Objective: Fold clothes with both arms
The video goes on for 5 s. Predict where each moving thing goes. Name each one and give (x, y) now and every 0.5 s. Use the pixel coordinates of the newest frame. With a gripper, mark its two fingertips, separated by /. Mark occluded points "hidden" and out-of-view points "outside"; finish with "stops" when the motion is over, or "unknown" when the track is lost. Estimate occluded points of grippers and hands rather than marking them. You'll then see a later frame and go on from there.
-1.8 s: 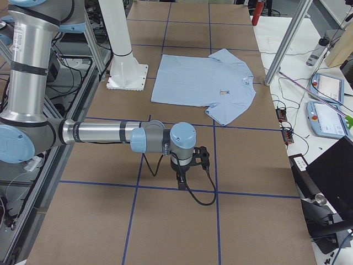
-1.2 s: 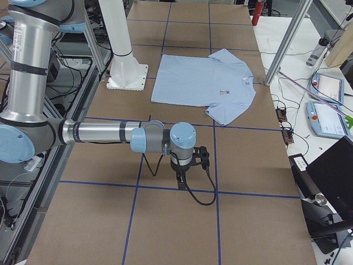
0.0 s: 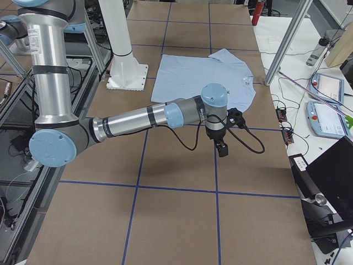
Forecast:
robot's right gripper: (208, 142)/(216, 158) (222, 140)/(231, 156) (227, 125)/(234, 140) (226, 110)/(229, 122) (223, 116)/(225, 123) (222, 121)/(223, 127) (223, 121)/(224, 127) (224, 122)/(225, 126) (226, 122)/(226, 122) (229, 109)/(229, 109) (227, 94)/(227, 94)

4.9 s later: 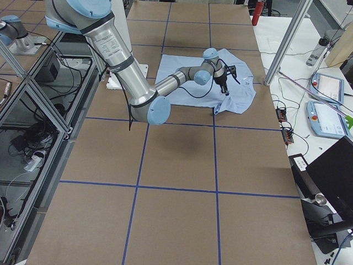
robot's left gripper: outside outside outside outside outside outside outside/(214, 1) (223, 18)/(223, 21) (227, 37)/(226, 40) (226, 46)/(226, 49) (225, 48)/(225, 51)
robot's right gripper: (227, 95)/(227, 95) (227, 89)/(227, 89) (230, 89)/(230, 89) (234, 86)/(234, 86) (234, 86)/(232, 90) (237, 80)/(237, 89) (242, 86)/(246, 97) (241, 102)/(248, 115) (240, 106)/(246, 120) stops

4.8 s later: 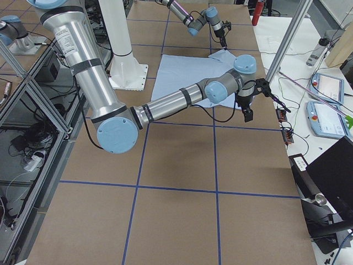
robot's left gripper: (226, 47)/(225, 50) (225, 49)/(225, 51) (225, 50)/(225, 50) (226, 50)/(226, 50) (225, 58)/(225, 58) (227, 63)/(227, 64) (226, 66)/(226, 66) (224, 60)/(224, 65) (213, 52)/(212, 57) (193, 49)/(192, 52) (175, 47)/(175, 50)
robot's right gripper: (240, 107)/(246, 121) (240, 107)/(246, 121) (240, 107)/(246, 121) (240, 107)/(246, 121) (240, 107)/(246, 121) (239, 107)/(246, 121) (239, 107)/(245, 121) (232, 103)/(236, 117) (207, 91)/(206, 104) (177, 83)/(173, 95) (162, 80)/(157, 92)

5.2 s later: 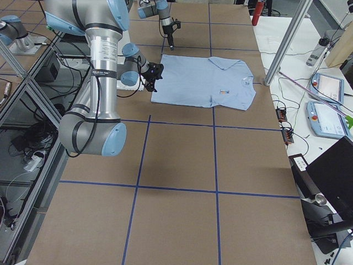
robot's left gripper: (170, 49)/(170, 52) (164, 54)/(164, 57) (164, 55)/(164, 58) (164, 55)/(164, 58) (164, 56)/(164, 58) stops
robot's right gripper: (161, 79)/(156, 91) (161, 79)/(156, 91) (161, 79)/(156, 91) (161, 79)/(156, 91) (161, 79)/(156, 91) (161, 79)/(156, 91) (158, 87)/(153, 95) (157, 92)/(152, 99) (155, 95)/(151, 102) (154, 96)/(150, 102) (154, 97)/(150, 103)

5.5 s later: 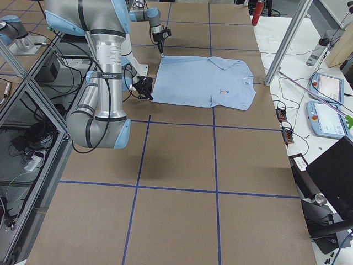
light blue t-shirt: (204, 82) (203, 81) (202, 79) (199, 77) (196, 75) (197, 75) (200, 77) stops
robot's left gripper: (163, 58)/(163, 58) (163, 58)/(163, 58) (161, 50)/(161, 50) (151, 25)/(151, 25) (163, 21)/(163, 21) (184, 22)/(184, 22) (201, 31)/(201, 32) (214, 44)/(214, 44) (220, 53)/(220, 53) stops
robot's right gripper: (153, 98)/(151, 101) (152, 100)/(152, 100) (152, 89)/(152, 89) (146, 73)/(146, 73) (159, 66)/(159, 66) (181, 66)/(181, 66) (201, 73)/(201, 73) (214, 84)/(214, 84) (218, 95)/(218, 95) stops

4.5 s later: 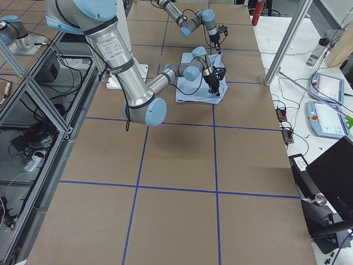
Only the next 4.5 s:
light blue t-shirt: (201, 78) (201, 78) (201, 78) (201, 78) (201, 78) (201, 78) (205, 74) (211, 69) (216, 66) (219, 66)
robot's left gripper: (219, 54)/(219, 54) (219, 53)/(219, 54) (212, 45)/(211, 51) (193, 49)/(191, 53) (185, 54)/(185, 56) (185, 55)/(185, 55) (187, 53)/(187, 53) (208, 45)/(208, 45) (231, 45)/(231, 45) (236, 43)/(235, 44)
robot's right gripper: (218, 96)/(218, 96) (219, 96)/(219, 96) (221, 91)/(219, 97) (221, 89)/(219, 98) (221, 89)/(219, 98) (221, 90)/(219, 99) (221, 90)/(219, 99) (221, 90)/(219, 99) (221, 89)/(219, 98) (221, 86)/(219, 96)

